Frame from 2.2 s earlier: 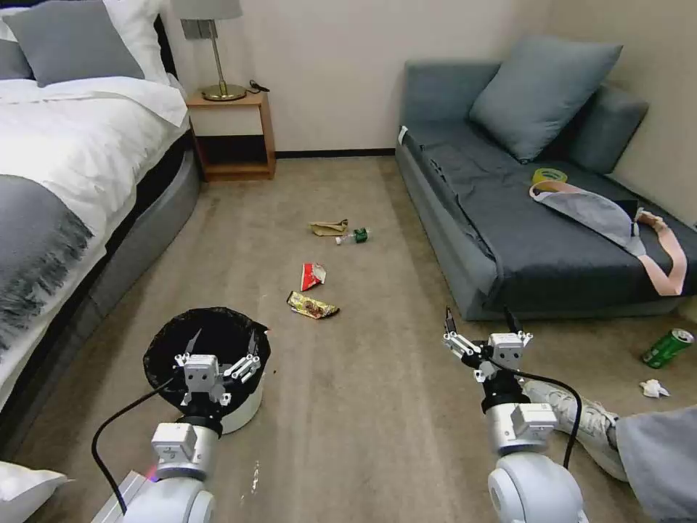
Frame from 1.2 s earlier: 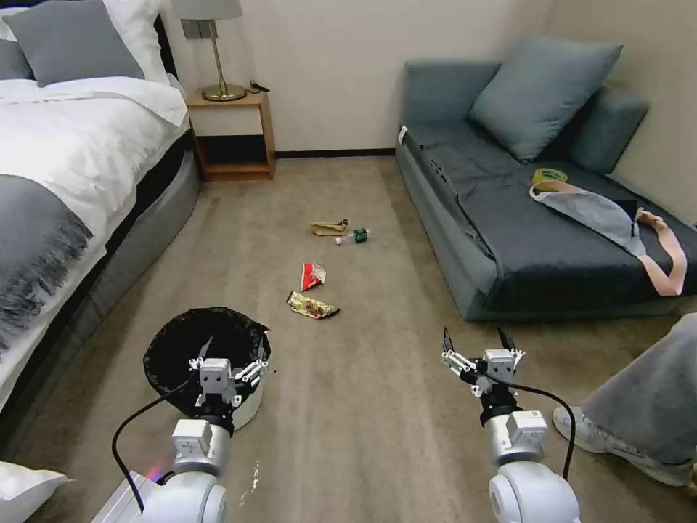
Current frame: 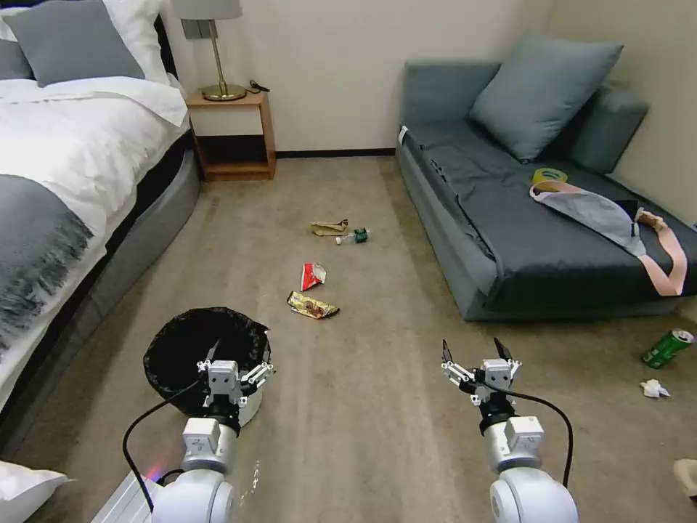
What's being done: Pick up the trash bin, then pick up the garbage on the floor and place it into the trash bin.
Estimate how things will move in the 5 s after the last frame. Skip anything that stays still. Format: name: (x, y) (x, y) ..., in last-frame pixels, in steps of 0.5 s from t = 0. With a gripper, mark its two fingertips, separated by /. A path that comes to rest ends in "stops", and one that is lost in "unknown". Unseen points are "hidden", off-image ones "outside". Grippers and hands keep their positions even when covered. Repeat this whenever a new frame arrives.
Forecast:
robot's left gripper: (220, 345)/(268, 347) (219, 345)/(268, 347) (204, 353)/(256, 350) (157, 357)/(212, 348) (100, 373)/(157, 352) (106, 370)/(158, 349) (108, 379)/(157, 357) (123, 384)/(167, 362) (137, 385)/(166, 370) (157, 376)/(162, 373) (157, 375)/(159, 374)
robot's right gripper: (495, 342)/(445, 344) (495, 342)/(445, 344) (504, 308)/(448, 305) (514, 308)/(458, 304) (514, 308)/(459, 304) (515, 307)/(459, 303) (505, 307)/(450, 305) (503, 307)/(448, 305) (502, 307)/(447, 304) (512, 304)/(456, 301) (515, 299)/(459, 296)

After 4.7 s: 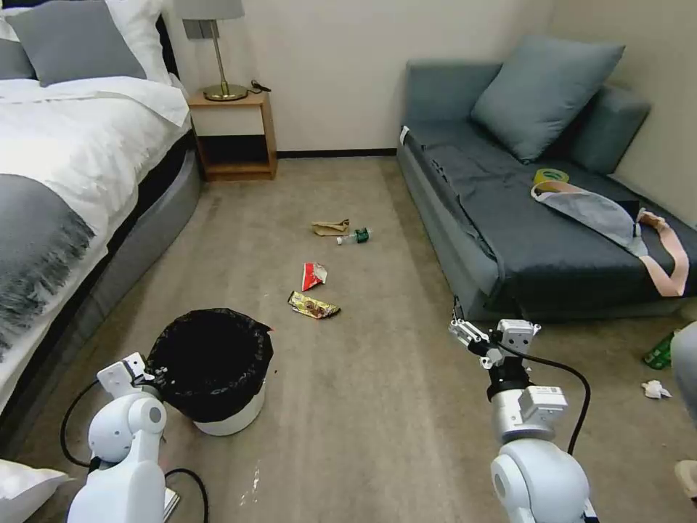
white trash bin with black liner: (211, 369) (202, 372) (178, 357) (173, 360) (173, 359) (171, 357) (171, 355) (169, 355) stops
gold snack wrapper: (313, 306) (313, 306) (313, 306) (313, 306) (313, 309) (313, 321) (310, 335) (309, 351) (307, 368) (305, 388) (303, 412)
red and white wrapper: (313, 276) (313, 276) (313, 276) (313, 276) (313, 278) (313, 287) (311, 298) (310, 312) (309, 325) (307, 341) (305, 361)
robot's left gripper: (160, 376)/(162, 375) (147, 366)/(149, 365) (116, 359)/(118, 357) (109, 360)/(111, 359) (108, 361)/(110, 359) (105, 359)/(107, 358) stops
robot's right gripper: (513, 303)/(457, 300) (517, 296)/(461, 291) (517, 280)/(462, 276) (515, 278)/(460, 275) (513, 277)/(458, 276) (510, 277)/(455, 277) (505, 278)/(451, 278) (501, 277)/(446, 279) (498, 278)/(444, 280) (495, 279)/(442, 280) (491, 279)/(438, 281)

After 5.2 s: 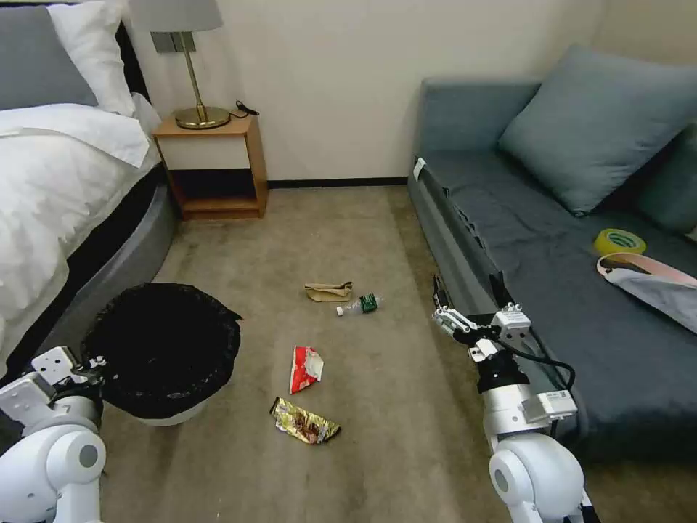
gold snack wrapper: (303, 422) (302, 438) stops
red and white wrapper: (305, 368) (304, 380) stops
robot's right gripper: (490, 279)/(437, 281) (486, 280)/(433, 282) (459, 282)/(410, 286) (393, 294)/(354, 306) (355, 336)/(323, 355) (341, 368)/(315, 393) (335, 395)/(311, 423) (323, 416)/(301, 447) (321, 422)/(300, 454) (321, 422)/(299, 454) (322, 427)/(302, 460)

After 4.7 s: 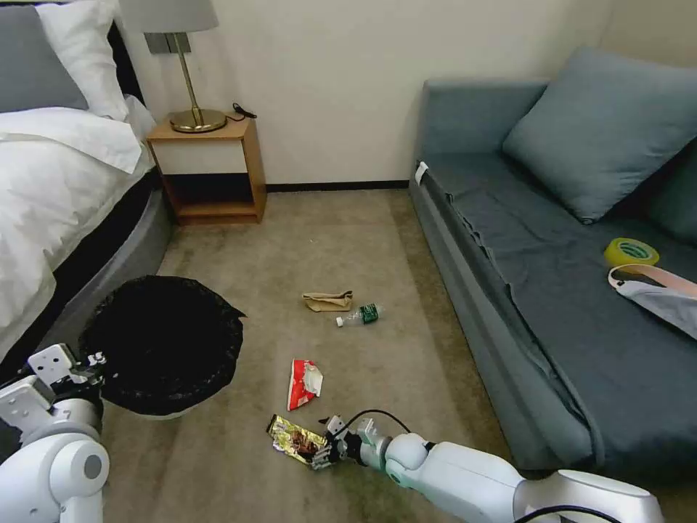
white trash bin with black liner: (161, 345) (160, 346) (158, 347) (158, 348) (160, 349) (162, 351) (170, 357) (178, 363) (186, 365) (190, 363) (193, 360)
gold snack wrapper: (302, 441) (301, 442) (300, 443) (302, 442) (307, 440) (312, 437) (321, 414) (320, 366) (274, 321) (227, 324) (195, 354)
robot's left gripper: (93, 350)/(96, 349) (94, 351)/(96, 349) (90, 353)/(93, 351) (88, 353)/(91, 351) (90, 351)/(93, 350) (93, 353)/(95, 352) (101, 358)/(103, 357) (116, 366)/(118, 365) (122, 364)/(124, 363) (130, 363)/(132, 362) (132, 359)/(134, 358)
robot's right gripper: (321, 422)/(300, 454) (320, 430)/(300, 464) (319, 433)/(300, 466) (314, 441)/(305, 456) (311, 450)/(311, 450) (320, 440)/(320, 440) (332, 416)/(332, 416) (334, 370)/(334, 370) (295, 308)/(295, 308) (215, 339)/(215, 339) (211, 357)/(211, 357)

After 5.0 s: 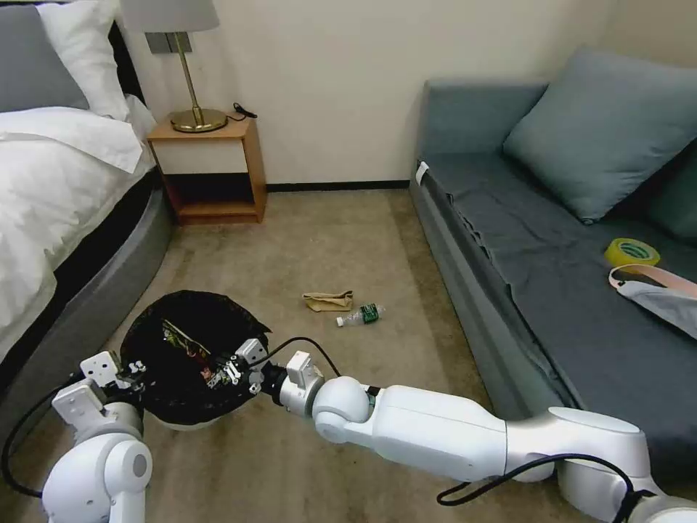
white trash bin with black liner: (193, 360) (193, 360) (192, 360) (185, 361) (185, 360) (185, 360) (180, 357) stops
gold snack wrapper: (195, 354) (181, 390) (180, 391) (176, 392) (176, 392) (176, 391) (172, 389) stops
red and white wrapper: hidden hidden (304, 384) (304, 384) (304, 384) (304, 384) (304, 384) (304, 384) (302, 402) (300, 420) (298, 431)
robot's left gripper: (132, 359)/(134, 358) (131, 360)/(134, 359) (127, 360)/(129, 359) (121, 363)/(123, 361) (121, 360)/(124, 359) (119, 361)/(122, 360) (113, 360)/(116, 359) (112, 360)/(114, 359) stops
robot's right gripper: (211, 357)/(211, 357) (220, 346)/(201, 364) (223, 281)/(180, 314) (306, 260)/(265, 282) (395, 257)/(350, 272) (434, 269)/(385, 279) (424, 288)/(375, 304) (421, 293)/(372, 309) (418, 295)/(369, 311) (416, 297)/(368, 314) (409, 299)/(362, 316)

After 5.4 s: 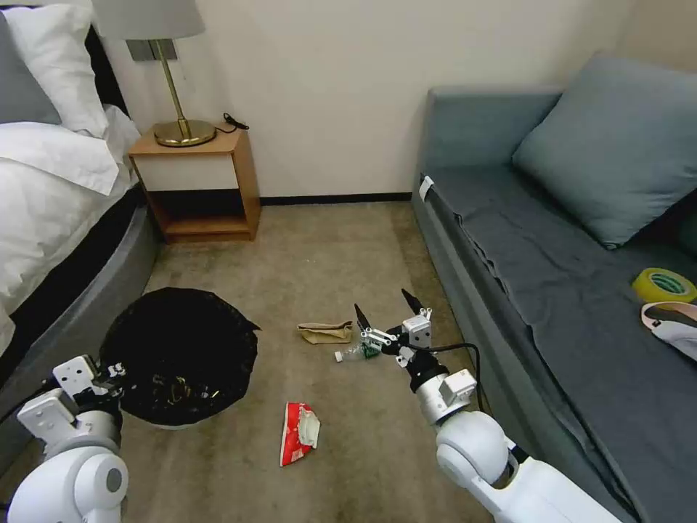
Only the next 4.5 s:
robot's right gripper: (403, 293)/(357, 308) (400, 295)/(356, 310) (397, 295)/(353, 310) (378, 303)/(336, 317) (354, 317)/(315, 330) (331, 364)/(294, 380) (321, 393)/(286, 412) (323, 409)/(291, 430) (328, 410)/(297, 432) (323, 416)/(297, 435)

